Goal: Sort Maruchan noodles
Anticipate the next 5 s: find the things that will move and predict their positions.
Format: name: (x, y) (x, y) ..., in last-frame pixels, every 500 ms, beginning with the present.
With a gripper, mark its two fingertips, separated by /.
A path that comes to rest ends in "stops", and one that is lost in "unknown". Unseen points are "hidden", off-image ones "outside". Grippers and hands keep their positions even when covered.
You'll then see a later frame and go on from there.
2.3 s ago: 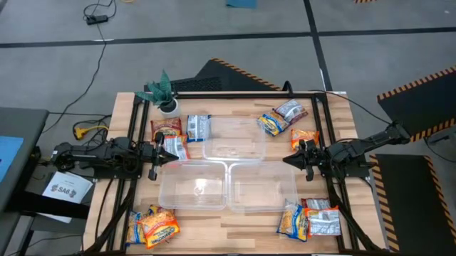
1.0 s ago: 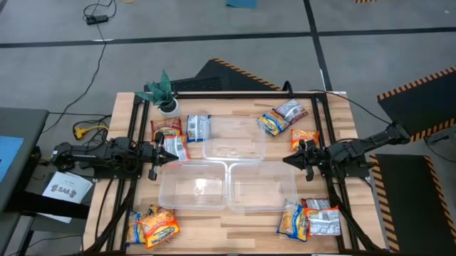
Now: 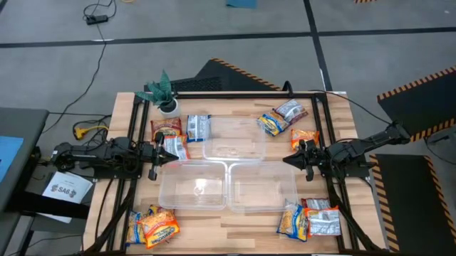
robot's left gripper: (179, 159)/(179, 159) (179, 159)/(179, 159) (179, 159)/(179, 159) (179, 159)/(179, 159) (179, 159)/(179, 159) (177, 136)/(177, 138) (170, 126)/(177, 131) (169, 139)/(177, 142) (173, 144)/(181, 146) (174, 144)/(177, 145) (181, 138)/(181, 138)

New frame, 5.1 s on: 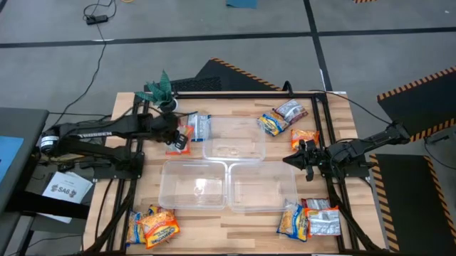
orange and silver noodle packet: (179, 140) (198, 139) (218, 137) (233, 137) (233, 142) (232, 148) stops
robot's left gripper: (180, 133)/(180, 133) (209, 122)/(209, 122) (235, 137)/(235, 137) (230, 130)/(230, 134) (212, 125)/(213, 135) (188, 137)/(188, 147) stops
robot's right gripper: (283, 161)/(283, 159) (283, 161)/(283, 159) (283, 161)/(283, 159) (283, 161)/(283, 159) (283, 161)/(283, 159) (283, 161)/(283, 160) (284, 151)/(284, 150) (296, 120)/(296, 120) (282, 113)/(283, 113) (276, 124)/(284, 121) (273, 127)/(283, 124)

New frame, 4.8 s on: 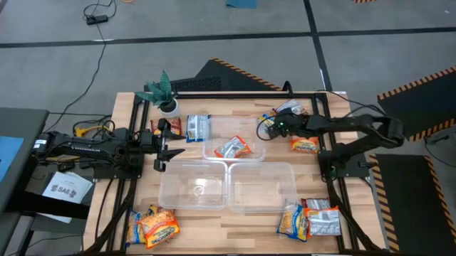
blue noodle packet: (273, 123) (272, 122) (272, 117) (268, 135) (264, 175) (259, 180) (261, 188) stops
robot's left gripper: (185, 138)/(184, 148) (185, 138)/(184, 148) (185, 138)/(184, 148) (185, 138)/(184, 148) (185, 137)/(185, 148) (185, 136)/(185, 147) (185, 135)/(185, 146) (184, 135)/(183, 146) (180, 136)/(179, 146) (180, 125)/(182, 134) (161, 117)/(168, 119)
robot's right gripper: (273, 126)/(284, 123) (277, 128)/(283, 126) (279, 123)/(279, 123) (275, 127)/(276, 127) (273, 182)/(273, 181) (266, 177)/(266, 175) (265, 180)/(266, 170) (252, 150)/(257, 140) (256, 143)/(260, 133) (254, 149)/(255, 138) (254, 149)/(255, 138)

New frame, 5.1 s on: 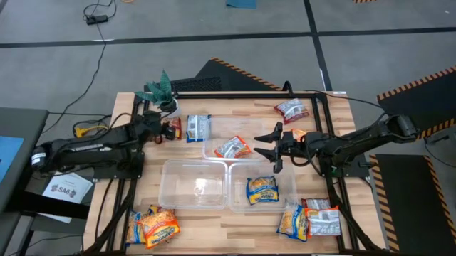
robot's left gripper: (163, 119)/(170, 122) (160, 123)/(167, 126) (160, 126)/(166, 129) (163, 130)/(163, 131) (166, 126)/(166, 126) (165, 127)/(165, 127) (160, 127)/(165, 130) (157, 126)/(167, 131) (160, 129)/(170, 134) (161, 132)/(170, 136) (164, 136)/(164, 136)

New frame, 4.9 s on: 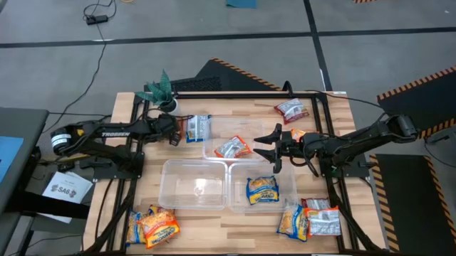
dark red noodle packet: (171, 129) (170, 129) (178, 127) (185, 141) (185, 171) (187, 187) stops
robot's left gripper: (164, 135)/(164, 135) (164, 131)/(164, 131) (170, 125)/(170, 125) (186, 135)/(186, 135) (180, 182)/(180, 183) (182, 175)/(181, 179) (184, 158)/(184, 166) (178, 136)/(181, 142) (178, 138)/(179, 145) stops
robot's right gripper: (253, 150)/(254, 140) (253, 150)/(254, 141) (253, 150)/(254, 140) (253, 149)/(254, 140) (253, 149)/(254, 140) (253, 149)/(254, 140) (254, 141)/(256, 132) (257, 131)/(262, 123) (258, 128)/(264, 121) (284, 108)/(293, 107) (287, 111)/(296, 112)

